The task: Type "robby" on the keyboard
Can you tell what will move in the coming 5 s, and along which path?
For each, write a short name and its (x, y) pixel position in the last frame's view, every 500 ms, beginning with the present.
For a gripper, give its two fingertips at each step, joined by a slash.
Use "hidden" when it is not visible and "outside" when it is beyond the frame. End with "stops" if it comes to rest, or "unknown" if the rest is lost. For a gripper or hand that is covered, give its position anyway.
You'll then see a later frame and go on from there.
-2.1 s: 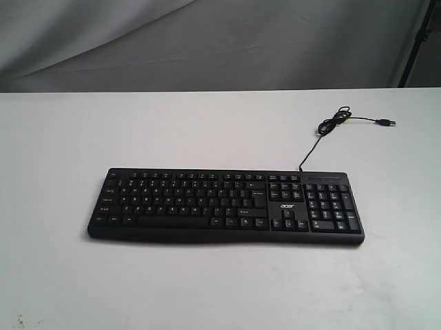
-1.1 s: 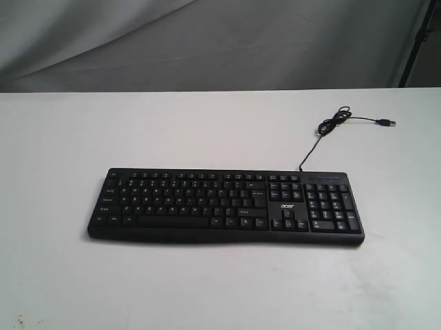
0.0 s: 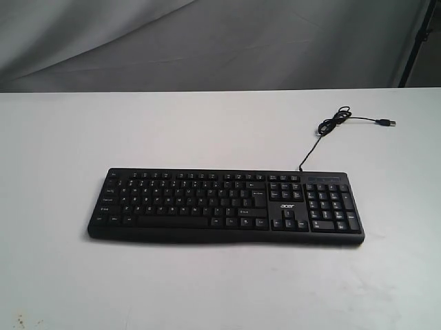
robot's right gripper: outside outside outside (241, 31)/(241, 31) (148, 108)/(148, 108) (159, 169)/(159, 169) (154, 174)/(154, 174) (149, 173)/(149, 173) (148, 184)/(148, 184) (148, 179)/(148, 179) (148, 179)/(148, 179)

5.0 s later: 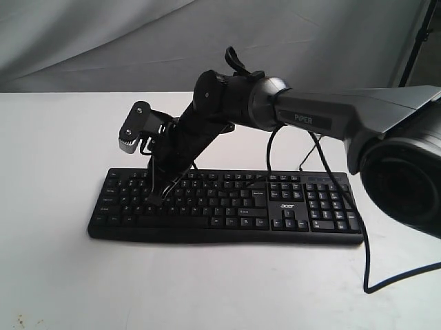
robot's right gripper: (148, 179)/(148, 179) (150, 178)/(150, 178) (143, 170)/(143, 170) (149, 183)/(149, 183) (149, 184)/(149, 184) (150, 186)/(150, 186) (151, 188)/(151, 188) (177, 178)/(177, 178) (208, 180)/(208, 180) (204, 183)/(204, 183) (204, 186)/(204, 186)

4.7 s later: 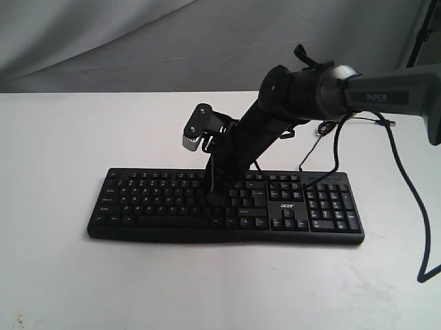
robot's right gripper: (204, 184)/(204, 184) (204, 186)/(204, 186) (204, 187)/(204, 187) (203, 183)/(203, 183) (164, 195)/(164, 195) (160, 203)/(160, 203) (162, 202)/(162, 202) stops

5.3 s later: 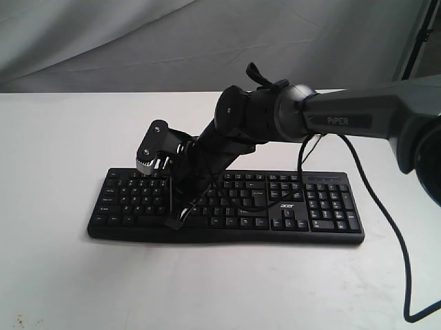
robot's right gripper: (165, 200)/(165, 200) (165, 205)/(165, 205) (165, 199)/(165, 199) (165, 199)/(165, 199) (167, 205)/(167, 205) (166, 198)/(166, 198) (168, 180)/(168, 180) (174, 182)/(174, 182) (172, 183)/(172, 183) (172, 186)/(172, 186) (171, 189)/(171, 189)

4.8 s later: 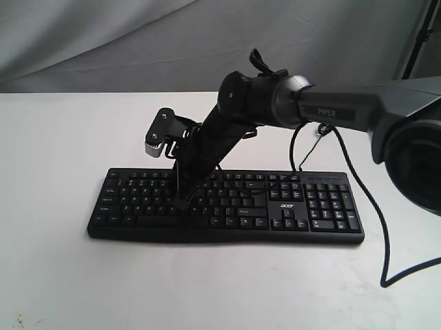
robot's right gripper: (172, 187)/(172, 187) (171, 186)/(171, 186) (167, 88)/(167, 88) outside outside outside outside outside outside outside outside

